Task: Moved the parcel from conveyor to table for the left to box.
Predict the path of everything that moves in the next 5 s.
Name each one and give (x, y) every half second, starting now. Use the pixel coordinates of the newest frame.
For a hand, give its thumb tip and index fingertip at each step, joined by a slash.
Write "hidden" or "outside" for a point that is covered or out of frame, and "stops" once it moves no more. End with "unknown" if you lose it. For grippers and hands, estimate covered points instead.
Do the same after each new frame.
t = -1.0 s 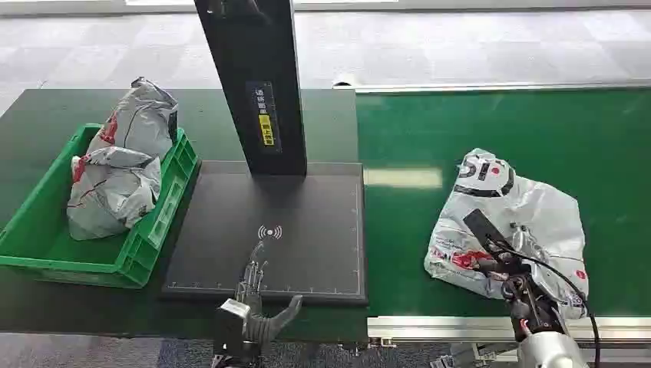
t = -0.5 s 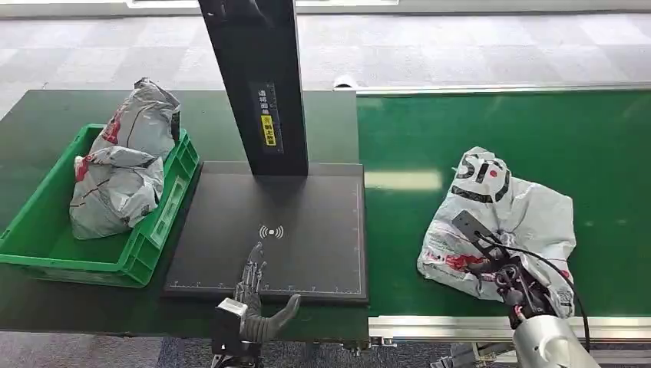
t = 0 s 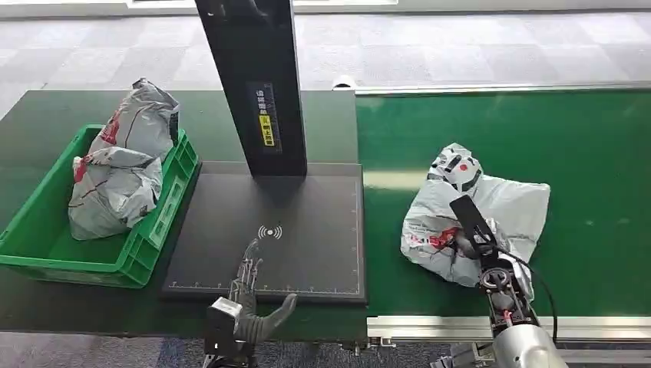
white printed plastic parcel: (473, 219) (473, 205) (413, 187) (345, 188) (295, 204) (297, 228) (307, 247) (307, 247) (310, 248) (305, 245) (269, 223)
left robot hand: (293, 296)/(255, 240) (268, 275)/(221, 209) (219, 220)/(148, 152) (191, 189)/(116, 136) (183, 184)/(118, 150) (186, 191)/(121, 155) (198, 202)/(142, 161) (255, 252)/(235, 191) (284, 268)/(279, 221) (277, 251)/(266, 228) (222, 226)/(205, 211)
right robot hand: (455, 237)/(475, 221) (468, 217)/(490, 206) (423, 202)/(446, 190) (362, 201)/(383, 185) (310, 213)/(331, 183) (307, 230)/(330, 166) (324, 227)/(363, 154) (410, 208)/(501, 128) (463, 208)/(583, 129) (480, 215)/(599, 142) (484, 219)/(589, 153)

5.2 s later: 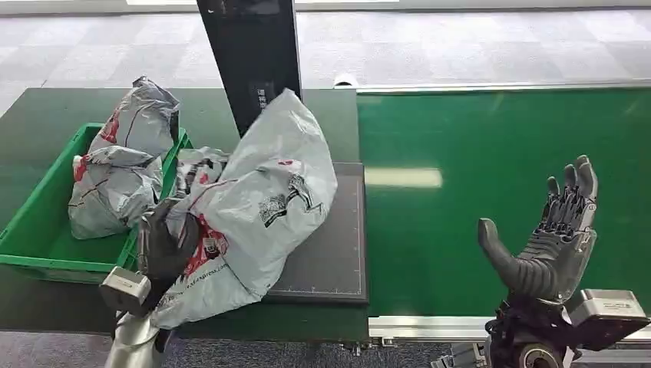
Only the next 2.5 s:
white printed plastic parcel: (247, 210) (189, 185) (130, 159) (93, 153) (75, 160) (51, 169)
left robot hand: (191, 217)/(172, 201) (156, 200)/(132, 186) (120, 184)/(91, 172) (95, 171)/(61, 170) (76, 171)/(40, 181) (43, 185)/(14, 194)
right robot hand: (485, 222)/(584, 158) (476, 222)/(568, 159) (467, 222)/(553, 160) (452, 218)/(531, 158) (442, 216)/(515, 157) (439, 216)/(512, 159)

